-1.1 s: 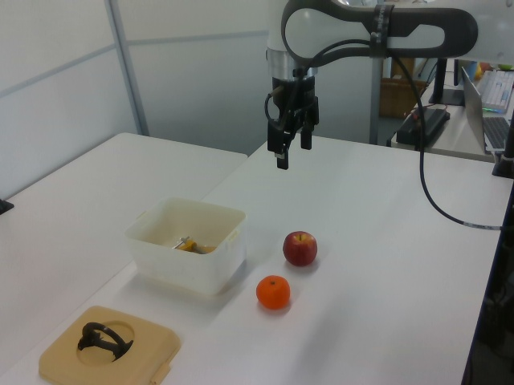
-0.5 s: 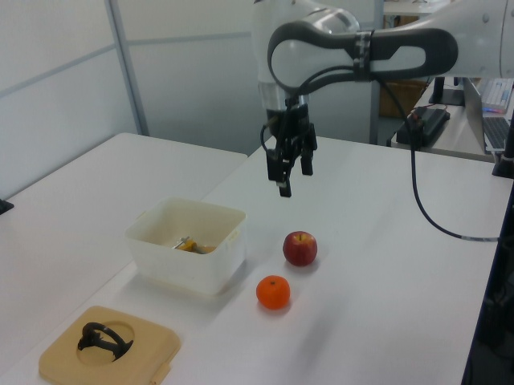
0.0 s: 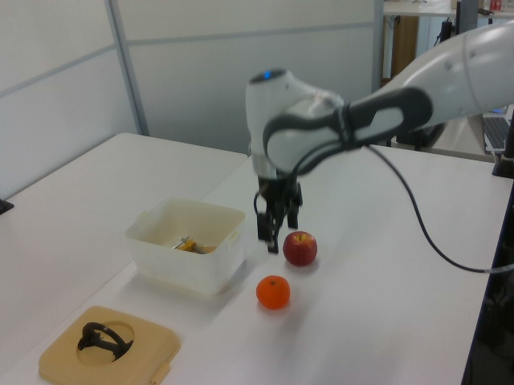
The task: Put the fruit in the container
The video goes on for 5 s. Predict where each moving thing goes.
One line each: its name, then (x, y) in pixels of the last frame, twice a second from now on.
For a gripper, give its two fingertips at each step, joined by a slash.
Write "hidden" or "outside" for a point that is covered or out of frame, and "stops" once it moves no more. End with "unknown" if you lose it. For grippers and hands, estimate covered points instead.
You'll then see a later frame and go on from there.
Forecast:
orange: (273, 292) (273, 292) (273, 292) (264, 278) (223, 214) (187, 216) (179, 246) stops
red apple: (300, 249) (300, 249) (300, 249) (300, 249) (300, 249) (300, 249) (300, 249) (300, 249) (300, 249) (298, 245) (280, 217)
gripper: (293, 228)/(274, 250) (286, 266)/(271, 290) (281, 276)/(268, 300) (272, 267)/(261, 285) (242, 192)/(230, 209) (200, 193)/(182, 208) (231, 195)/(209, 216) (289, 210)/(276, 233) (307, 229)/(296, 252) (306, 239)/(297, 260) (290, 202)/(280, 222)

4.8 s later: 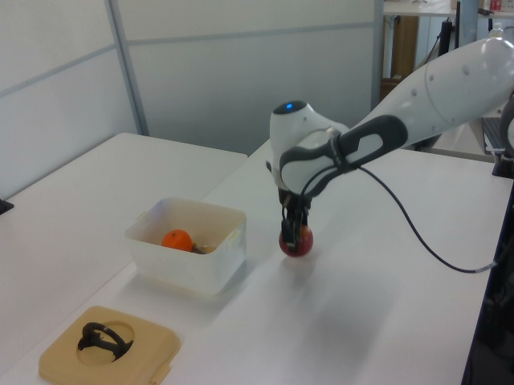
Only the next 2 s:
orange: (177, 245) (177, 245) (177, 245) (168, 244) (165, 248)
red apple: (296, 240) (256, 201) (205, 217) (194, 237) (194, 243)
gripper: (303, 230)/(294, 250) (265, 185)/(252, 206) (207, 202)/(186, 219) (214, 209)/(189, 226) (278, 186)/(255, 207)

